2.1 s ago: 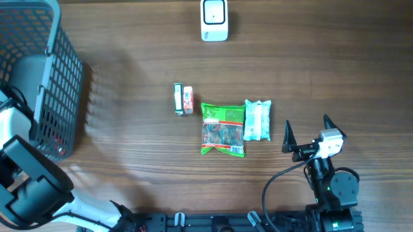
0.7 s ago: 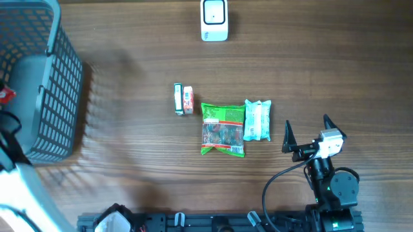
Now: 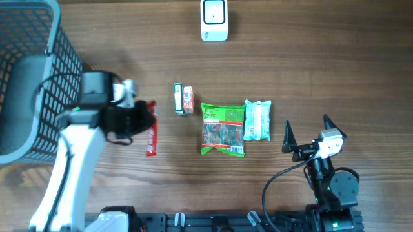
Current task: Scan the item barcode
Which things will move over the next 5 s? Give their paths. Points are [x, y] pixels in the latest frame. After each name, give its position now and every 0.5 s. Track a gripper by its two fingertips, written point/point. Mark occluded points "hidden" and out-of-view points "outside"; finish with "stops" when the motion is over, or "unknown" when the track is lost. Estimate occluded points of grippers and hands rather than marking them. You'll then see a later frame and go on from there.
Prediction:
red stick packet: [152, 128] [160, 133] [168, 139] [173, 142] [174, 142] [173, 143] [172, 142] [174, 139] [185, 138] [185, 148] [185, 150]
robot's left gripper: [153, 120]/[154, 120] [168, 137]/[172, 135] [161, 129]/[174, 126] [176, 141]/[192, 138] [174, 147]/[183, 144] [171, 149]/[179, 147] [169, 151]/[176, 149] [175, 143]/[175, 143] [190, 146]/[190, 146] [186, 155]/[192, 153] [170, 158]/[182, 154]

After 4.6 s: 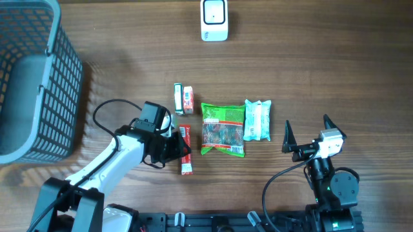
light teal packet: [257, 121] [257, 121] [257, 121] [257, 121] [257, 121] [257, 121] [257, 121] [257, 121] [257, 121] [267, 108] hidden
robot's left gripper: [182, 154]/[190, 152] [166, 152]/[180, 148] [148, 119]/[178, 111] [154, 111]/[154, 111] [125, 119]/[154, 108] stops
robot's right gripper: [288, 121]/[323, 116] [288, 121]/[323, 116] [288, 121]/[323, 116] [280, 126]/[312, 117] [286, 115]/[322, 107] [278, 108]/[297, 105] [264, 109]/[277, 108] [260, 118]/[272, 117] [256, 122]/[265, 122] [270, 109]/[272, 110] [292, 74]/[294, 73]

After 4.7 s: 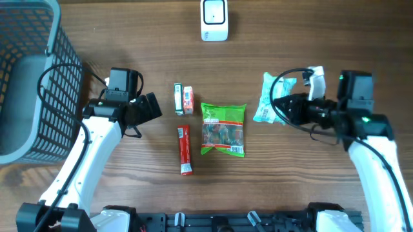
light teal packet: [274, 99] hidden hidden [221, 1] [221, 3] [221, 6] [221, 8] [259, 8] [311, 56] [321, 106] [323, 107]
robot's right gripper: [276, 101]/[278, 100] [297, 47]/[300, 46] outside outside outside outside [220, 1]/[221, 1] outside [314, 60]/[316, 60] [310, 105]/[332, 104] [304, 91]/[333, 92]

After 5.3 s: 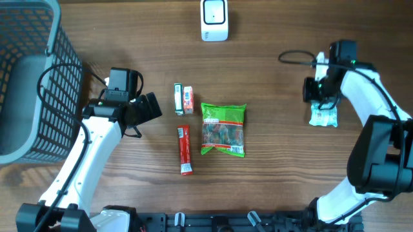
green snack bag: [223, 129] [223, 129] [223, 129] [225, 129] [239, 122] [256, 113] [255, 114] stops
robot's left gripper: [125, 119]/[154, 107] [125, 119]/[154, 107] [125, 119]/[154, 107] [125, 119]/[154, 107] [125, 119]/[154, 107] [125, 119]/[154, 107] [125, 120]/[154, 108] [192, 111]/[192, 111] [229, 116]/[229, 116] [233, 110]/[233, 110] [231, 113]/[231, 113]
robot's right gripper: [307, 97]/[308, 97] [298, 108]/[307, 109] [225, 101]/[236, 86] [217, 116]/[224, 96] [240, 114]/[247, 107] [263, 105]/[278, 103] [262, 112]/[276, 110] [256, 111]/[272, 109] [254, 112]/[269, 111] stops

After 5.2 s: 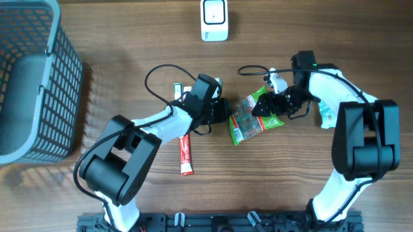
green snack bag: [254, 116] [252, 119] [249, 120] [248, 120] [247, 120] [247, 120] [247, 121] [247, 121] [265, 94] [267, 34] hidden
robot's left gripper: [231, 113]/[231, 113] [231, 113]/[231, 113] [230, 112]/[230, 112] [226, 110]/[227, 110] [222, 134]/[222, 134] [229, 138]/[229, 138] [227, 141]/[227, 141] [211, 133]/[211, 133] [150, 99]/[153, 97] [125, 107]/[150, 87] [125, 107]/[150, 87]
robot's right gripper: [253, 114]/[267, 113] [248, 117]/[259, 118] [245, 120]/[251, 121] [246, 121]/[248, 122] [246, 121]/[248, 121] [246, 121]/[248, 121] [246, 121]/[249, 122] [247, 123]/[247, 123] [267, 94]/[268, 94] [275, 29]/[276, 29] outside

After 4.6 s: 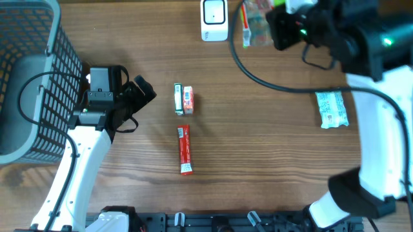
light teal packet: [332, 108] [332, 108] [332, 108] [332, 108] [332, 108] hidden hidden [332, 108] [335, 110] [337, 111] [339, 111]
green snack bag: [266, 21] hidden hidden hidden hidden [261, 53] [272, 72] [288, 98] [293, 101] [298, 105] [303, 108]
robot's right gripper: [266, 14]/[267, 13] outside outside outside outside [240, 10]/[241, 10] [280, 84]/[280, 84] [282, 95]/[305, 91] [258, 78]/[282, 79] [263, 93]/[286, 93] [271, 80]/[300, 79]

